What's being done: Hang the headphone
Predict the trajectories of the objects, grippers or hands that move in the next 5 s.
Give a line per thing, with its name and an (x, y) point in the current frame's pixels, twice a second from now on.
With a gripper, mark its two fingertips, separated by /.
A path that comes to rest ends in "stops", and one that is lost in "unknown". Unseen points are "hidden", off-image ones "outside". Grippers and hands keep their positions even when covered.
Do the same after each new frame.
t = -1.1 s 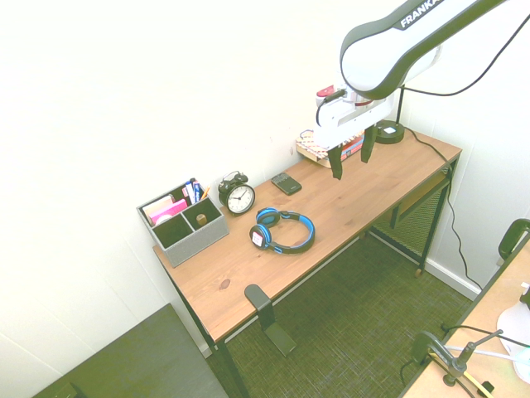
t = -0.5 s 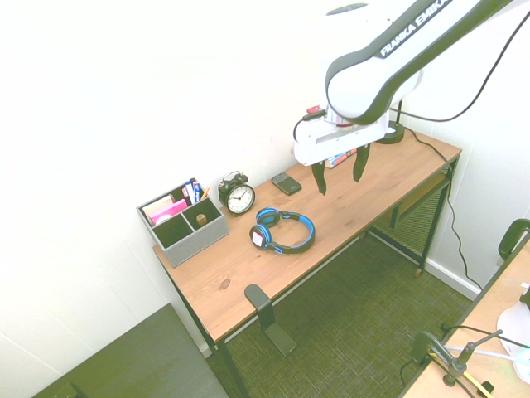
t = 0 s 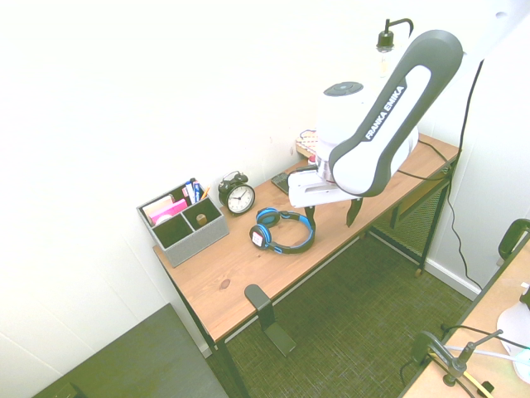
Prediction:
black and blue headphones: (282, 231) (282, 231) (282, 231) (282, 232) (283, 246) (278, 266) (280, 330) (297, 351) (313, 372) (298, 368) (283, 363)
robot gripper: (314, 231)/(349, 226) (301, 236)/(335, 231) (304, 238)/(327, 236) (308, 240)/(320, 241) (314, 245)/(318, 244) (310, 255)/(315, 254) (311, 301)/(317, 299) (323, 322)/(328, 319) (335, 343)/(340, 340) (318, 339)/(323, 335) (301, 335)/(306, 331)

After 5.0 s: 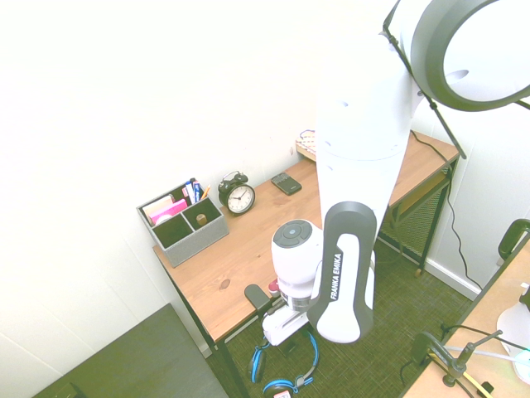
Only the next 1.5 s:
black and blue headphones: (283, 363) (281, 358) (279, 353) (277, 348)
robot gripper: (301, 335)/(306, 331) (294, 319)/(306, 308) (288, 304)/(306, 285) (283, 291)/(306, 267)

